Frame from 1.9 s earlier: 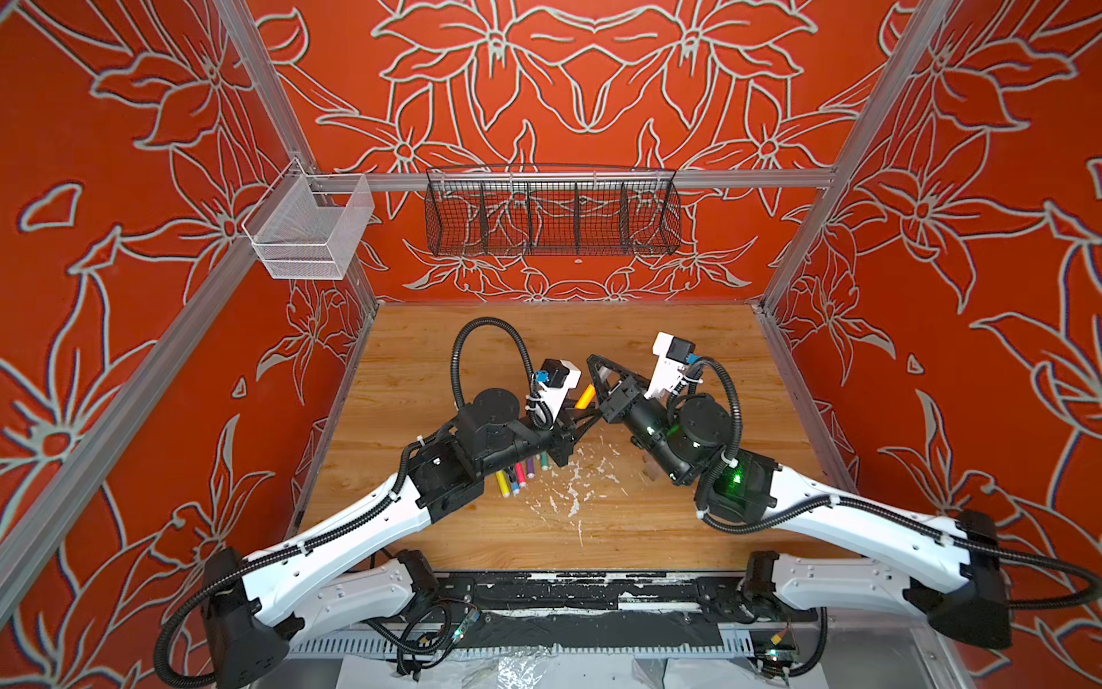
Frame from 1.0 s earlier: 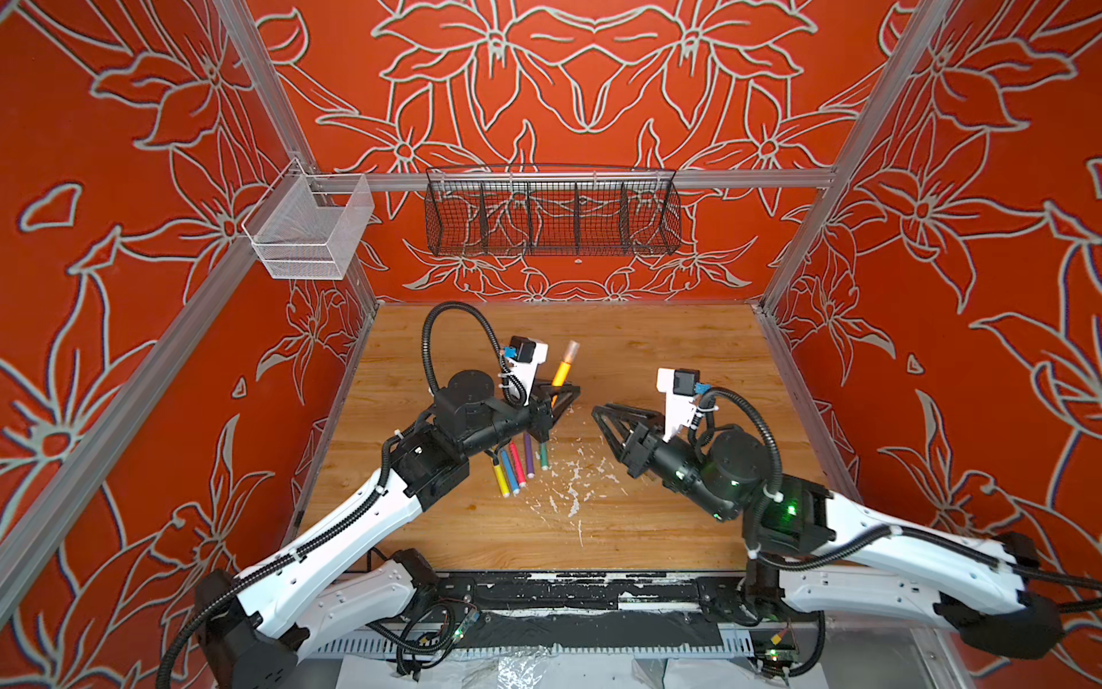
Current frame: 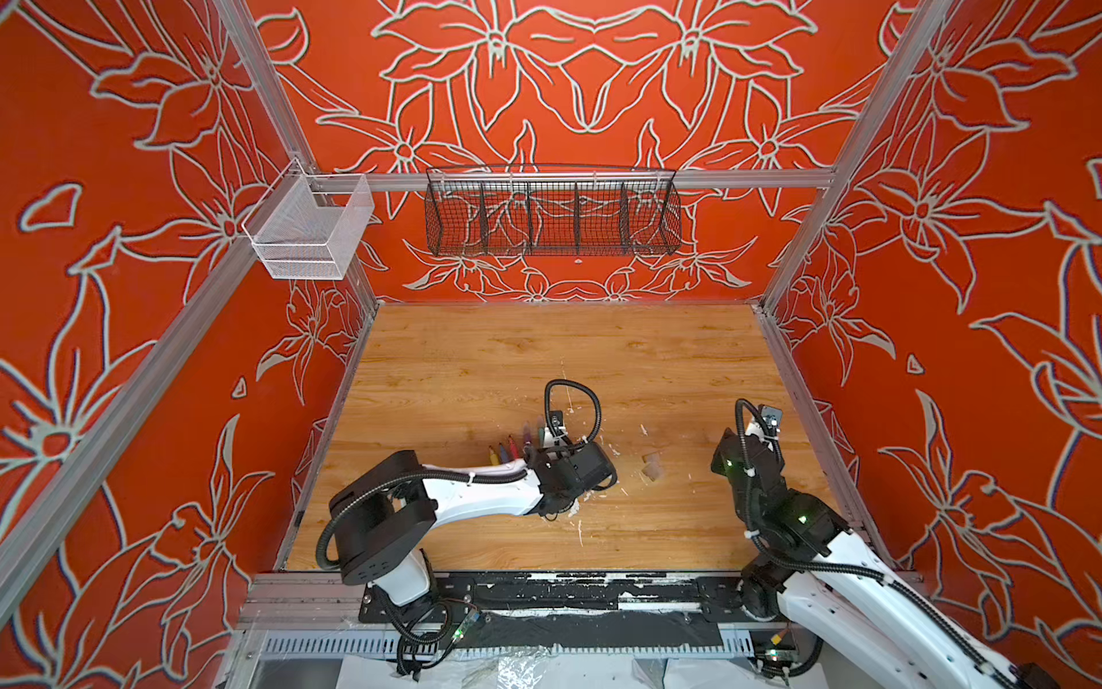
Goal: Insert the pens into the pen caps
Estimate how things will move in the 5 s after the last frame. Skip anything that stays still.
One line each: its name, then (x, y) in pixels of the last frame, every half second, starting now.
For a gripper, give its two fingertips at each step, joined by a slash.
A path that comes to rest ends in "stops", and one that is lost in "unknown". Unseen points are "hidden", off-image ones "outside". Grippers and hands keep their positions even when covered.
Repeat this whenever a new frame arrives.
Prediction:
left gripper: (568, 469)/(579, 469) (565, 462)/(575, 462) (560, 460)/(572, 460) (535, 461)/(554, 461) (517, 463)/(539, 463) (511, 465)/(531, 465) (510, 465)/(529, 465) (512, 464)/(529, 464) (514, 463)/(528, 463) (515, 463)/(526, 463) (526, 436)/(537, 437)
right gripper: (713, 462)/(720, 451) (704, 462)/(709, 448) (701, 460)/(704, 444) (701, 460)/(704, 444) (699, 459)/(703, 444) (697, 458)/(701, 442) (697, 458)/(700, 441) (697, 458)/(700, 440) (697, 458)/(699, 439) (697, 458)/(699, 439) (694, 450)/(697, 431)

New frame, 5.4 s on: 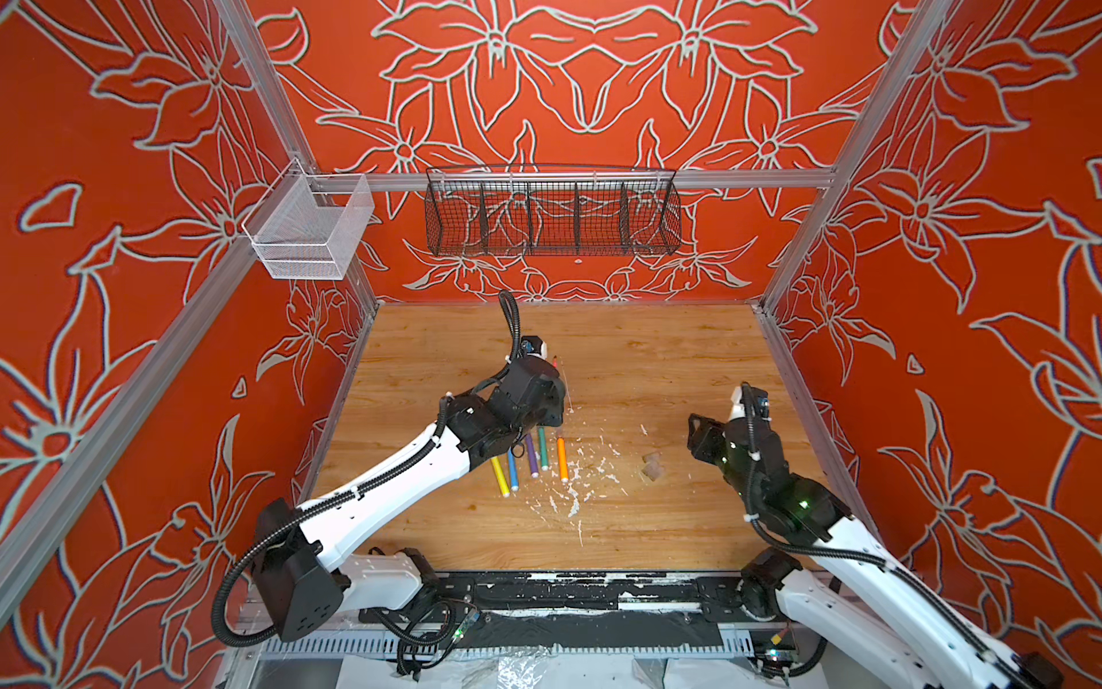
pink pen: (551, 374) (570, 419) (580, 425) (578, 429) (576, 431) (574, 429) (572, 427) (564, 425) (547, 408) stops
left gripper: (546, 389)/(558, 391) (567, 423)/(573, 428) (579, 429)/(582, 436) (580, 431)/(583, 438) (581, 433)/(585, 439) (582, 435)/(585, 440) (581, 436)/(585, 441) (575, 431)/(578, 438) (561, 413)/(566, 418) stops
right gripper: (689, 436)/(692, 415) (625, 424)/(626, 412) (579, 425)/(580, 413) (575, 422)/(577, 411) (572, 420)/(574, 410) (570, 420)/(572, 409) (568, 419)/(570, 408) (570, 422)/(573, 412) (620, 437)/(623, 427) (654, 478)/(656, 460) (652, 480)/(654, 463)

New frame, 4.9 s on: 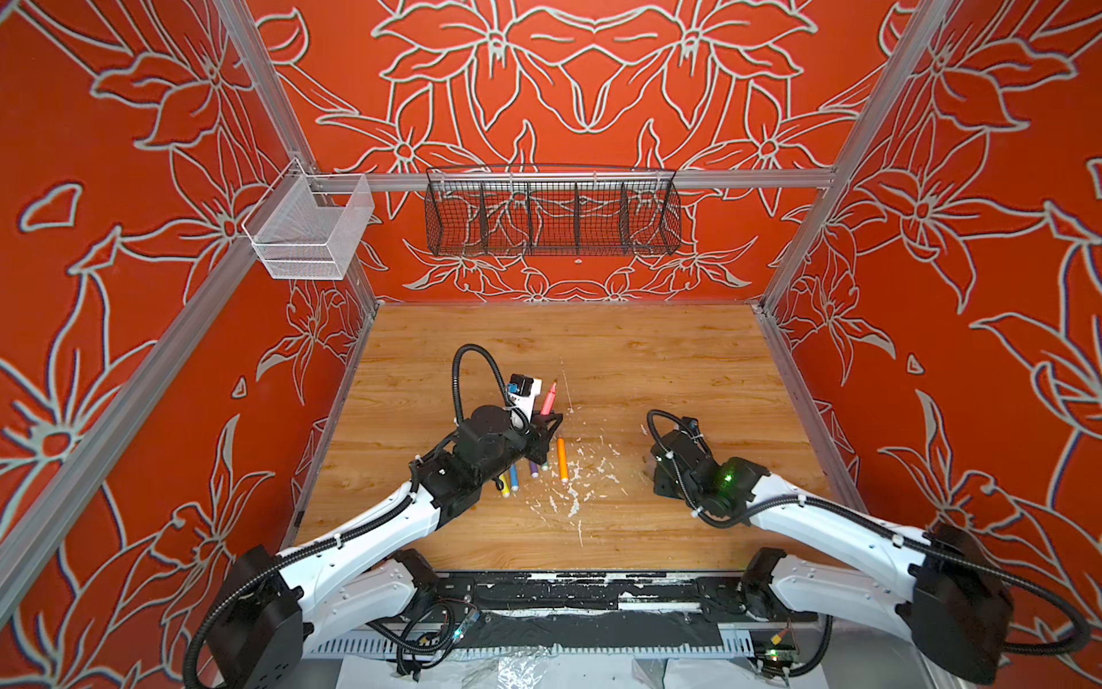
pink pen: (546, 410) (546, 410) (546, 410) (548, 412) (554, 417) (561, 427) stops
clear pen cap: (653, 469) hidden hidden hidden hidden hidden (607, 388) (588, 384) (576, 384) (570, 392) (564, 398)
left gripper: (558, 413)/(563, 419) (558, 413)/(563, 419) (559, 413)/(564, 419) (562, 415)/(567, 421) (568, 420)/(573, 425) (576, 430)/(580, 437) stops
right gripper: (653, 481)/(654, 463) (648, 476)/(653, 463) (647, 473)/(654, 466) (649, 469)/(655, 463) (653, 462)/(658, 455) (624, 405)/(630, 399) (604, 378)/(610, 373) (585, 373)/(590, 368) (574, 374)/(579, 369) (569, 381)/(574, 376) (563, 388)/(569, 382)

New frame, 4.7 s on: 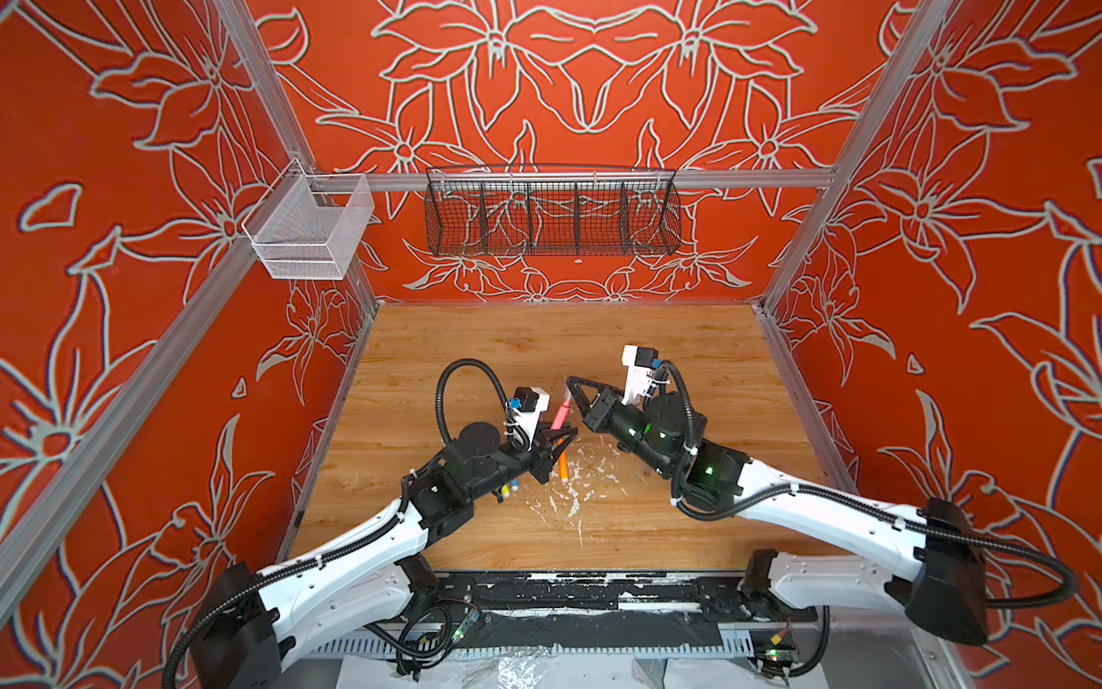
pink pen: (558, 424) (553, 427) (553, 424) (553, 423) (552, 425) (551, 427) (551, 425) (551, 424) (546, 419) (529, 400) hidden
clear pen cap: (568, 394) (561, 400) (561, 398) (561, 397) (560, 400) (559, 401) (559, 399) (558, 398) (555, 395) (533, 376) hidden
left gripper: (573, 427)/(579, 432) (570, 432)/(573, 439) (569, 434)/(572, 441) (569, 435)/(572, 442) (571, 433)/(574, 439) (571, 432)/(575, 437) (570, 430)/(573, 437) (568, 429)/(572, 436) (565, 424)/(569, 431) (546, 407)/(551, 412) (563, 438)/(571, 441)
right gripper: (567, 382)/(572, 377) (561, 391)/(567, 386) (551, 418)/(560, 411) (544, 433)/(555, 425) (550, 404)/(559, 396) (553, 386)/(560, 379) (550, 385)/(557, 379) (546, 384)/(553, 379) (547, 381)/(555, 376) (566, 417)/(583, 409) (637, 434)/(649, 416)

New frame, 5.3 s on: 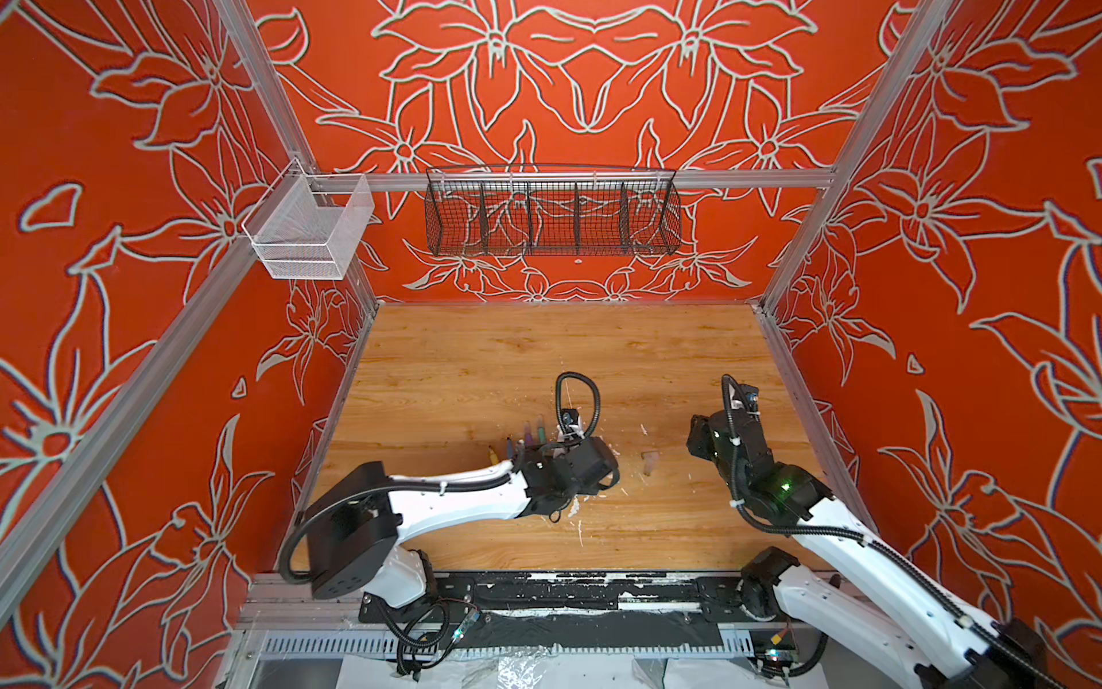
blue pen: (511, 470) (511, 470) hidden hidden hidden hidden hidden hidden hidden hidden (551, 421)
left gripper: (579, 463)/(589, 465) (584, 469)/(594, 469) (576, 467)/(589, 467) (561, 465)/(579, 465) (526, 467)/(546, 467) (504, 469)/(525, 469) (504, 470)/(523, 470) (505, 470)/(520, 470) (507, 463)/(518, 463) (521, 441)/(530, 442) (548, 426)/(555, 430)
right gripper: (687, 441)/(694, 417) (699, 439)/(704, 412) (702, 447)/(710, 420) (704, 451)/(715, 425) (704, 451)/(715, 425) (704, 451)/(715, 425) (704, 451)/(715, 425) (704, 451)/(715, 425) (704, 451)/(715, 425) (691, 445)/(697, 422) (641, 438)/(644, 422)

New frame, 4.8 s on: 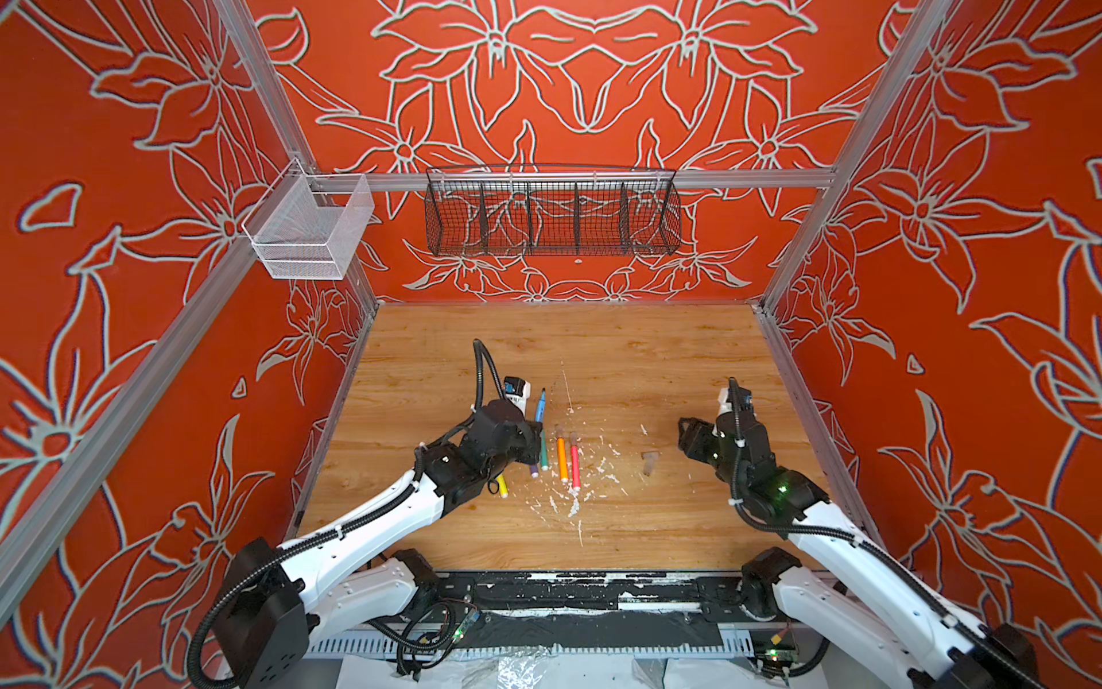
blue pen: (539, 417) (570, 427) (573, 429) (572, 432) (572, 431) (568, 432) stops
left gripper: (534, 424)/(542, 425) (568, 431)/(573, 436) stops
right gripper: (678, 439)/(680, 419) (585, 436)/(589, 427) (567, 417)/(572, 408) (561, 422)/(567, 413) (560, 422)/(565, 413) (556, 422)/(561, 413) (554, 424)/(560, 415) (610, 453)/(612, 438) (645, 472)/(645, 453) stops

